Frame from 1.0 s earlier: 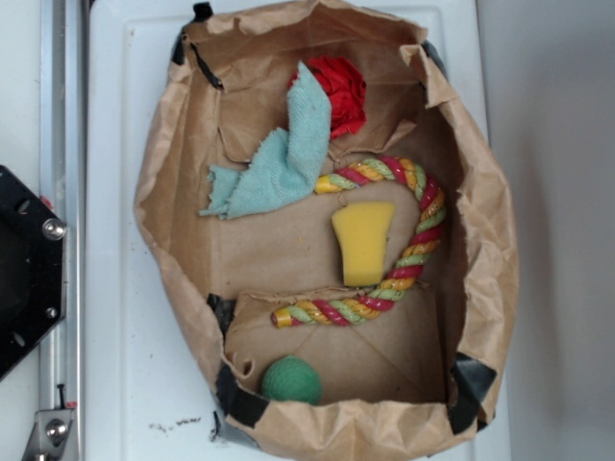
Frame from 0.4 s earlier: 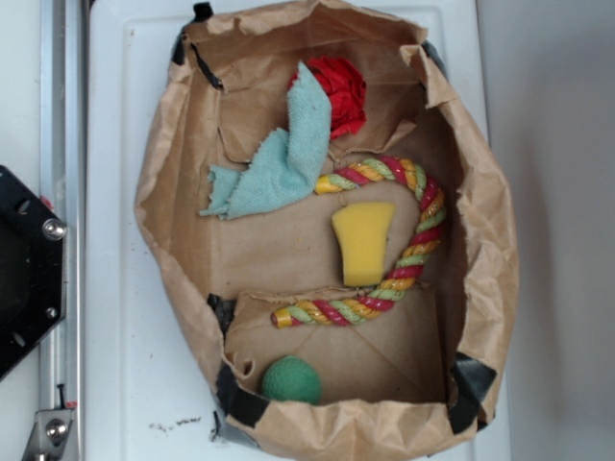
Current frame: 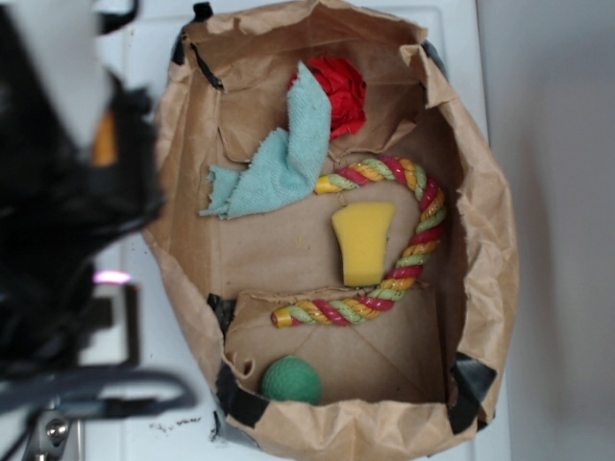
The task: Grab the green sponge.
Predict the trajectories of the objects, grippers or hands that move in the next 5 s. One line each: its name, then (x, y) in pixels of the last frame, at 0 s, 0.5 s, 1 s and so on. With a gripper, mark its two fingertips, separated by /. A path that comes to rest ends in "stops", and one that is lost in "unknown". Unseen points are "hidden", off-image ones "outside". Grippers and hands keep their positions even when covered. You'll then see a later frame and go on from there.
black robot gripper: (24, 226)/(111, 226) (152, 194)/(231, 194) (186, 185)/(263, 183) (219, 187)/(295, 186) (273, 214)/(348, 228) (282, 234)/(354, 250) (319, 249)/(389, 245) (344, 238)/(410, 222) (341, 204)/(406, 186) (332, 216)/(398, 201) (332, 226)/(397, 209)

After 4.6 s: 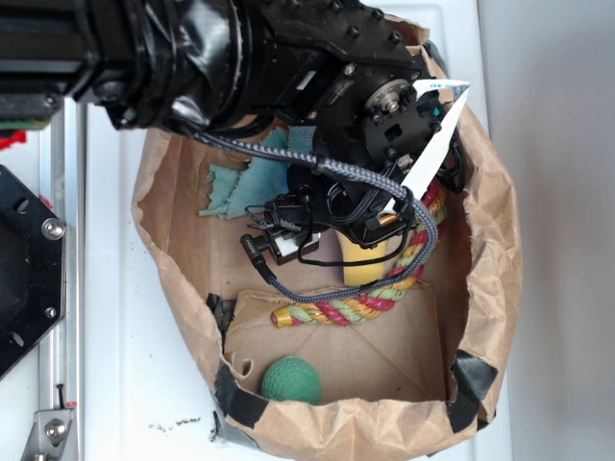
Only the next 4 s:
yellow sponge: (363, 242) (363, 242) (365, 242) (371, 243) (387, 238) (374, 245) (360, 253) (352, 225) (350, 200)
black robot gripper: (331, 219)/(396, 204) (332, 227)/(397, 211) (336, 236)/(399, 219) (344, 243)/(401, 229) (363, 242)/(411, 229) (350, 246)/(399, 234) (337, 250)/(386, 240) (329, 218)/(378, 222) (327, 190)/(375, 204)

